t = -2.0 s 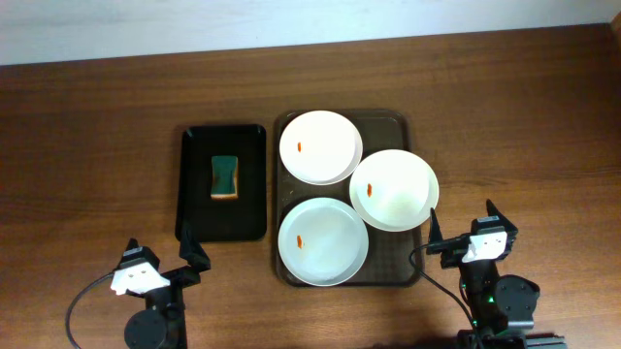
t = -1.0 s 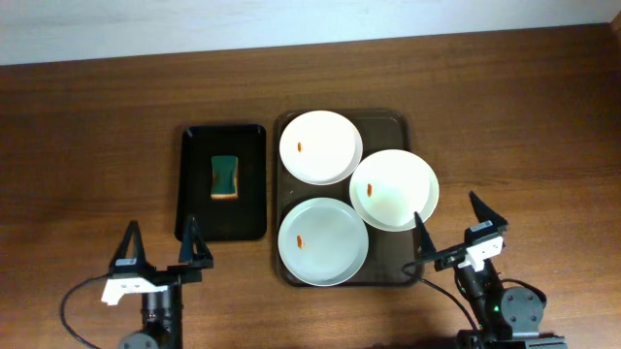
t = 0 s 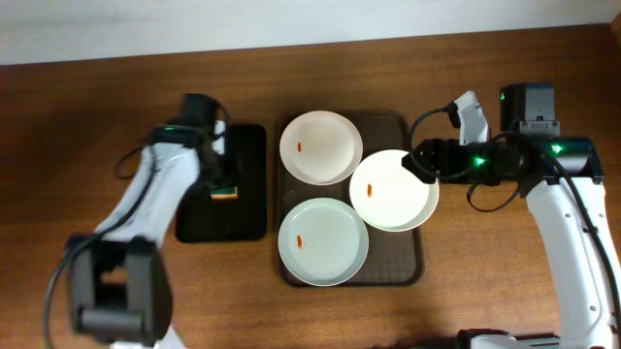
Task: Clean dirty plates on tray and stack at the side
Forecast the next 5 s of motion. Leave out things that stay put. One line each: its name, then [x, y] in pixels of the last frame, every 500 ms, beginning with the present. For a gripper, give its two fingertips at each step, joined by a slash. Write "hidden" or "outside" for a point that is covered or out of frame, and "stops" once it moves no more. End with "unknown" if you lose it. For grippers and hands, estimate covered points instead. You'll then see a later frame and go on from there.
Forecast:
green and orange sponge: [224, 177] [225, 180] [226, 182] [227, 189] [259, 162] [344, 156] [385, 182] [371, 183] [307, 155] [238, 165] [216, 185]
robot's left gripper: [212, 182]/[238, 178] [219, 180]/[237, 179] [228, 175]/[228, 175] [225, 188]/[234, 187] [252, 150]/[252, 150] [348, 150]/[348, 150] [393, 181]/[393, 181] [360, 172]/[360, 172] [348, 150]/[348, 150] [222, 153]/[222, 153] [182, 165]/[227, 158]
robot's right gripper: [404, 162]/[434, 163] [404, 172]/[434, 174] [404, 172]/[434, 174] [404, 172]/[434, 174] [423, 168]/[443, 172] [432, 188]/[435, 188] [434, 194]/[434, 194] [432, 198]/[432, 198] [432, 198]/[433, 199] [435, 177]/[435, 177] [425, 174]/[442, 177]

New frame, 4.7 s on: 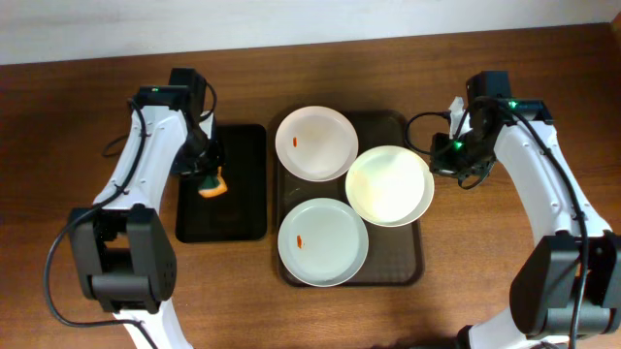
cream plate: [389, 186] [389, 186] [364, 159] [236, 156] [224, 136] [227, 123] [234, 118] [298, 124] [475, 131] [491, 158] [505, 179]
robot's left gripper: [211, 175]/[217, 174] [153, 147]/[206, 136] [124, 148]/[179, 133] stops
robot's right gripper: [434, 171]/[434, 171] [421, 186]/[437, 189] [428, 167]/[428, 167] [265, 142]/[265, 142] [260, 112]/[261, 112] [263, 109]/[263, 109] [270, 102]/[270, 102] [321, 112]/[322, 112] [523, 176]/[523, 176] [441, 157]/[458, 167] [342, 151]/[356, 150]

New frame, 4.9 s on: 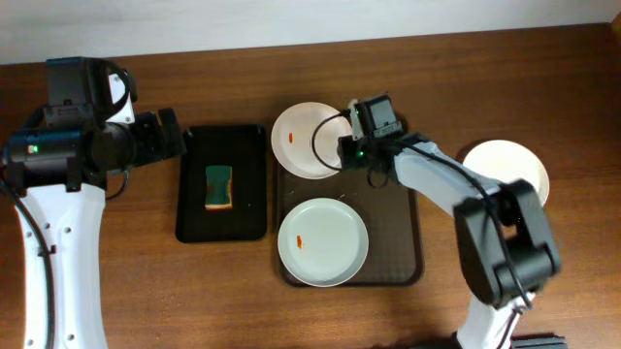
green and orange sponge: [218, 187] [218, 187] [218, 187] [219, 193] [218, 200] [220, 200] [223, 203] [225, 206] [228, 188] [231, 179] [243, 151]
pale pink plate: [312, 141] [349, 161] stops
robot's left gripper: [123, 149]/[179, 133] [123, 149]/[179, 133] [136, 146]/[189, 131] [203, 188]/[223, 184] [215, 196]/[222, 194] [216, 186]/[217, 186] [198, 191]/[235, 184] [231, 219]/[231, 219] [210, 189]/[243, 188] [231, 180]/[233, 180] [247, 140]/[247, 140]
robot's right gripper: [340, 151]/[356, 148] [387, 164]/[390, 164] [387, 156]/[406, 155] [386, 161]/[407, 160] [386, 161]/[407, 160] [386, 162]/[407, 161] [386, 162]/[407, 160] [386, 161]/[407, 160] [386, 161]/[407, 160] [385, 160]/[407, 158] [384, 157]/[400, 157]

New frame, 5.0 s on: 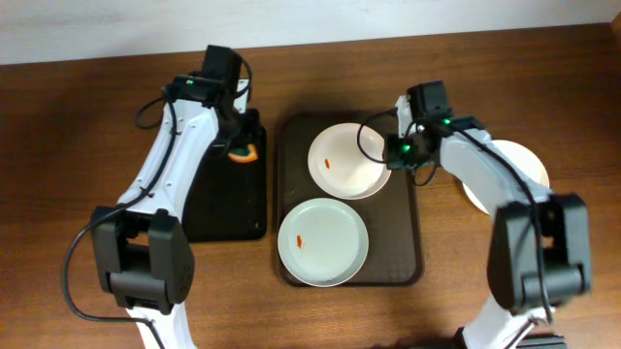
green and orange sponge: [243, 151] [284, 146] [322, 157] [327, 161] [333, 165] [264, 172] [209, 178] [208, 174] stops
pale pink plate: [349, 161] [352, 165] [354, 166] [352, 167] [350, 168] [351, 169] [351, 170] [351, 167] [284, 158] [230, 146] [228, 135]
robot's left gripper: [247, 140]/[247, 140] [290, 135]/[290, 135] [325, 147]/[326, 147] [350, 165]/[350, 165] [314, 156]/[314, 156] [258, 132]/[258, 132] [207, 175]/[218, 173] [180, 147]/[226, 138] [122, 128]/[182, 114] [113, 129]/[175, 115] [113, 129]/[175, 115]
robot's right gripper: [384, 157]/[400, 157] [385, 183]/[396, 186] [394, 166]/[394, 166] [395, 168]/[395, 168] [389, 171]/[389, 171] [391, 174]/[392, 174] [392, 173]/[392, 174] [394, 175]/[394, 175] [337, 128]/[337, 128] [258, 123]/[258, 123] [261, 118]/[261, 118]

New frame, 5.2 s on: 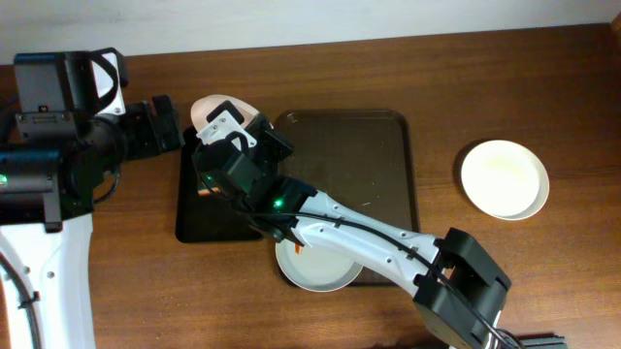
green and orange sponge: [208, 173] [208, 173] [208, 173] [208, 173] [208, 173] [208, 173] [208, 173] [208, 173] [209, 176] [214, 185] [218, 192]
pale pink plate: [231, 130] [283, 146] [458, 134] [496, 171] [501, 174] [506, 177] stops
pale blue plate: [321, 247] [321, 247] [321, 247] [321, 247] [323, 249] [324, 250] [335, 223] [345, 195] [345, 184] stops
robot's left gripper: [113, 129]/[175, 115] [113, 129]/[175, 115] [113, 129]/[175, 115] [113, 129]/[175, 115] [113, 129]/[175, 115] [113, 129]/[175, 115] [113, 130]/[175, 116] [128, 140]/[187, 127] [192, 174]/[220, 168] [215, 183]/[215, 183] [209, 183]/[221, 181]
robot's right gripper: [262, 117]/[262, 116] [319, 126]/[319, 126] [505, 154]/[505, 154] [522, 188]/[539, 208] [407, 184]/[428, 184] [368, 241]/[369, 241] [378, 187]/[396, 185] [386, 189]/[386, 189] stops

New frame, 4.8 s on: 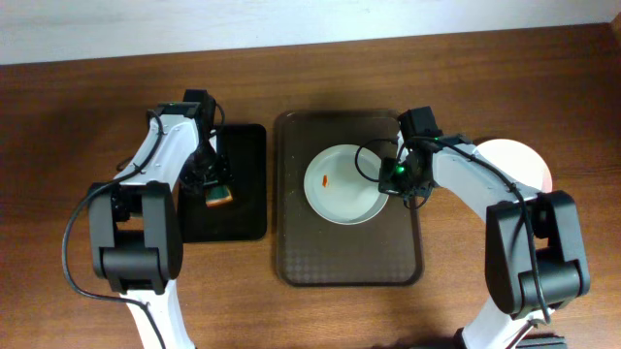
green and orange sponge: [217, 190] [219, 195] [221, 201] [223, 194] [224, 196] [239, 189] [299, 144] [323, 163] [337, 183] [297, 168] [258, 153]
robot's left gripper: [204, 192]/[229, 186] [215, 195]/[221, 194] [214, 198]/[224, 196] [206, 181]/[228, 177] [219, 192]/[231, 190] [227, 176]/[227, 176] [305, 142]/[305, 142] [323, 155]/[323, 155] [345, 182]/[345, 182] [306, 171]/[306, 171] [259, 142]/[259, 142]

